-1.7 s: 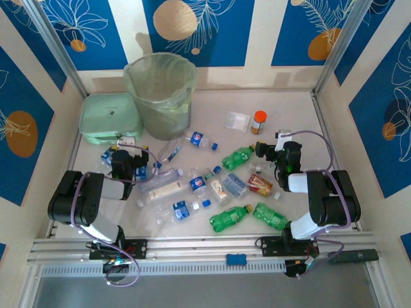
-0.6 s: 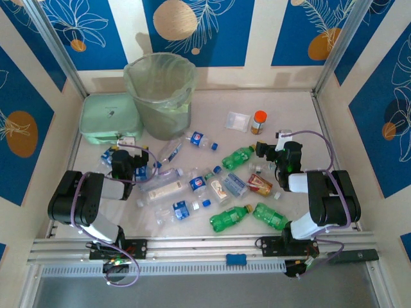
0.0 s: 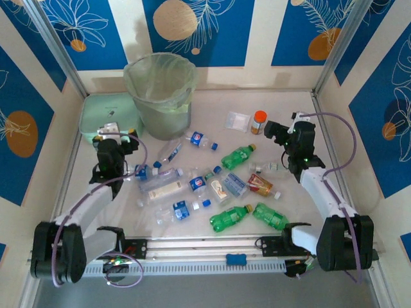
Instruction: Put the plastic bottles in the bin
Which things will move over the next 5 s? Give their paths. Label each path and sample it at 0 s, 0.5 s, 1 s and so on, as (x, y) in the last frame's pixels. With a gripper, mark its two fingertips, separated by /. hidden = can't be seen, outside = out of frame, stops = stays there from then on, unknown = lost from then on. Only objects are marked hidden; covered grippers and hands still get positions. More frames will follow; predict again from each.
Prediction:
green soda bottle with yellow cap: (238, 157) (238, 157) (238, 156) (237, 151) (237, 145) (236, 142) (232, 144) (228, 146) (225, 145) (215, 123) (189, 84)
clear bottle with green neck band: (268, 169) (269, 169) (270, 169) (268, 166) (267, 163) stops
robot's left gripper: (104, 135)/(129, 131) (129, 148)/(148, 141) (165, 159)/(184, 157) (184, 157)/(204, 158) (183, 158)/(203, 159) (199, 145)/(217, 153) (216, 150)/(230, 158) (221, 153)/(228, 156) (219, 151)/(226, 155) (214, 147)/(222, 151) (179, 82)/(189, 84)
robot's right gripper: (272, 124)/(293, 131) (245, 145)/(261, 157) (243, 144)/(254, 158) (239, 146)/(248, 158) (238, 145)/(246, 153) (236, 128)/(246, 134) (225, 133)/(234, 137) (223, 134)/(232, 137) (220, 132)/(232, 137) (245, 116)/(257, 125) (247, 124)/(258, 133)

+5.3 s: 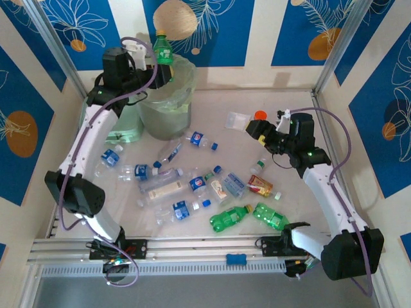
green soda bottle with yellow cap: (163, 57) (161, 81) hidden hidden hidden hidden hidden hidden hidden hidden hidden
clear bottle with green neck band: (265, 160) (265, 160) (265, 160) (265, 160) (265, 160) (265, 160) (260, 157) (248, 150) (235, 142) (225, 139) (217, 140)
robot's left gripper: (160, 69)/(170, 69) (155, 88)/(166, 88) (149, 84)/(168, 83) (159, 92)/(180, 96) (181, 151)/(199, 153) (189, 151)/(207, 152) (191, 150)/(208, 150) (199, 147)/(215, 149) (219, 146)/(234, 151) (220, 146)/(234, 151) (221, 145)/(230, 147)
robot's right gripper: (247, 127)/(259, 137) (251, 128)/(262, 137) (252, 129)/(264, 139) (255, 136)/(268, 147) (264, 146)/(279, 158) (266, 145)/(280, 156) (267, 145)/(277, 154) (267, 134)/(275, 143) (235, 129)/(243, 135) (222, 129)/(230, 134) (220, 127)/(231, 134)

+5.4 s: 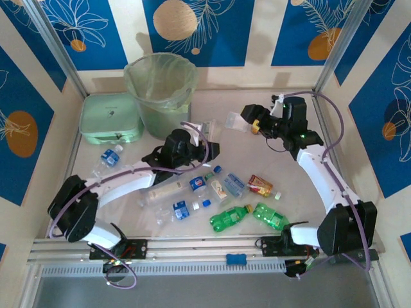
clear bottle with green neck band: (210, 141) (187, 101) (157, 66) (157, 67) (164, 79) (167, 94) (168, 101) stops
robot's left gripper: (208, 142)/(218, 144) (183, 101)/(196, 104) (152, 69)/(166, 71) (153, 70)/(166, 73) (154, 80)/(168, 83) (149, 77)/(171, 81) (120, 91)/(146, 93) (97, 146)/(120, 137) (94, 150)/(115, 139) (98, 151)/(119, 144) (100, 162)/(120, 156)
robot's right gripper: (242, 113)/(253, 122) (240, 127)/(251, 137) (232, 134)/(244, 143) (234, 135)/(246, 144) (234, 135)/(247, 144) (233, 135)/(247, 144) (230, 136)/(246, 145) (229, 136)/(245, 145) (229, 136)/(245, 145) (230, 135)/(247, 144) (231, 134)/(247, 143)

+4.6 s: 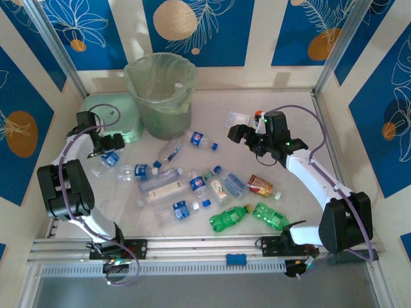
water bottle with blue label and white cap: (107, 161) (111, 164) (112, 165) (111, 164) (108, 159) (107, 132) (128, 83) (150, 66) (165, 73) hidden hidden
robot's left gripper: (98, 151)/(119, 145) (100, 162)/(120, 156) (102, 163)/(121, 158) (105, 163)/(118, 160) (102, 157)/(114, 154) (101, 134)/(112, 129) (121, 86)/(130, 82) (148, 46)/(158, 45) (159, 74)/(170, 75) (164, 84)/(175, 89) (160, 80)/(179, 88)

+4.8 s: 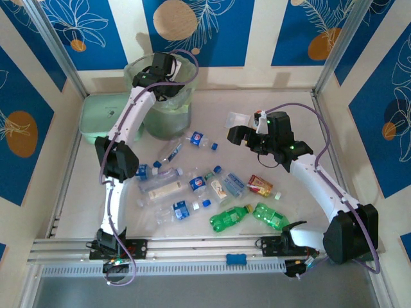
bottle with red and gold label: (262, 187) (262, 187) (262, 187) (262, 186) (261, 185) (262, 182) (263, 179) (264, 175) (261, 163) (255, 147) (240, 139)
robot's left gripper: (161, 83)/(178, 90) (161, 70)/(186, 79) (172, 111)/(195, 116) (199, 144)/(218, 148) (198, 144)/(218, 147) (197, 144)/(217, 147) (196, 144)/(216, 146) (194, 145)/(214, 147) (194, 145)/(214, 147) (206, 144)/(224, 148) (223, 149)/(237, 155)
robot's right gripper: (229, 135)/(246, 141) (235, 139)/(254, 146) (246, 151)/(265, 164) (255, 168)/(266, 188) (258, 168)/(264, 190) (261, 166)/(266, 189) (260, 166)/(264, 189) (264, 167)/(267, 187) (264, 172)/(266, 186) (256, 139)/(261, 149) (235, 127)/(242, 134)

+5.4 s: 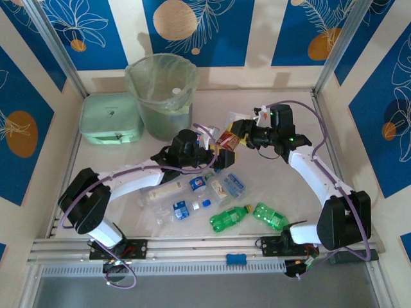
bottle with red and gold label: (231, 138) (227, 139) (222, 139) (209, 130) (189, 106) (175, 81) (170, 75) hidden hidden hidden (171, 108)
robot's left gripper: (221, 149)/(236, 154) (220, 145)/(233, 150) (223, 146)/(231, 148) (206, 144)/(216, 146) (176, 101)/(188, 103) (158, 68)/(171, 69) (163, 87)/(175, 90) (160, 89)/(176, 92) (155, 85)/(177, 88) (166, 93)/(188, 99) (193, 134)/(209, 138)
robot's right gripper: (229, 130)/(235, 136) (223, 133)/(229, 139) (221, 133)/(227, 139) (226, 123)/(238, 134) (233, 128)/(247, 140) (236, 128)/(249, 140) (241, 131)/(255, 144) (239, 133)/(253, 145) (239, 135)/(253, 148) (237, 148)/(255, 160) (231, 177)/(253, 188)

